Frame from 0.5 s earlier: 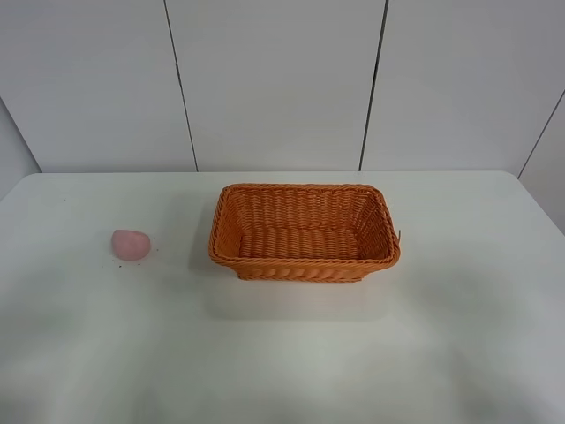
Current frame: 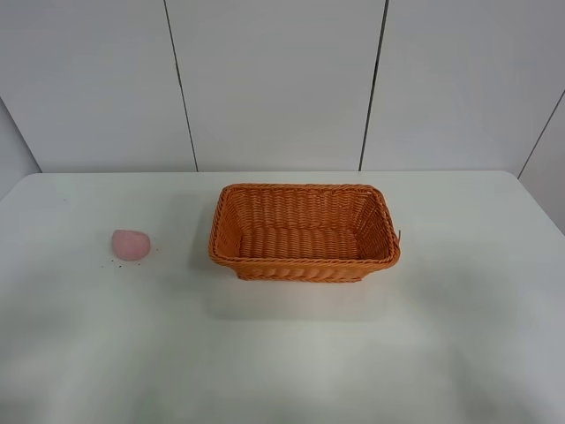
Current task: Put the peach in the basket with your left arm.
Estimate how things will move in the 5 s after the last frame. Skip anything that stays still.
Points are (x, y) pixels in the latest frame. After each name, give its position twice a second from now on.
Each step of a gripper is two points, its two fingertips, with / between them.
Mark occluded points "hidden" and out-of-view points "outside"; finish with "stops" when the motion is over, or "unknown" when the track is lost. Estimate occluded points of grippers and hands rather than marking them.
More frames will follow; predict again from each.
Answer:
pink peach: (131, 245) (131, 245) (131, 245) (131, 245) (131, 245) (131, 245) (129, 246) (127, 233) (119, 192) (154, 174) (221, 193)
black gripper: outside outside outside (82, 205)/(124, 205) (110, 225)/(148, 228) (111, 228)/(148, 231) (115, 239)/(145, 243) (121, 228)/(133, 233) (112, 186)/(122, 191) (147, 168)/(156, 173) (215, 187)/(222, 193)

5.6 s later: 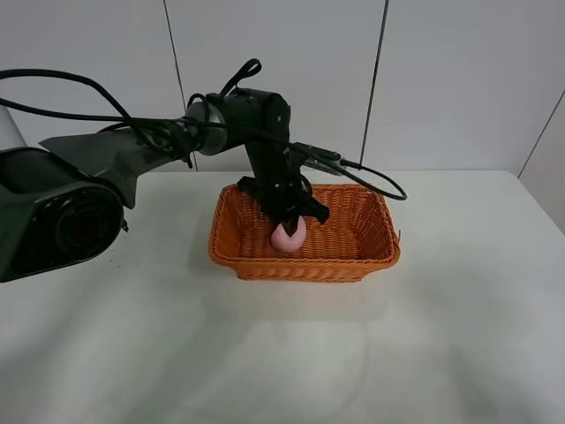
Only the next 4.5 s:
black gripper: (286, 230)/(290, 236) (265, 230)/(299, 245) (247, 185)/(284, 199) (173, 168)/(210, 175) (93, 163)/(132, 165) outside outside outside outside outside

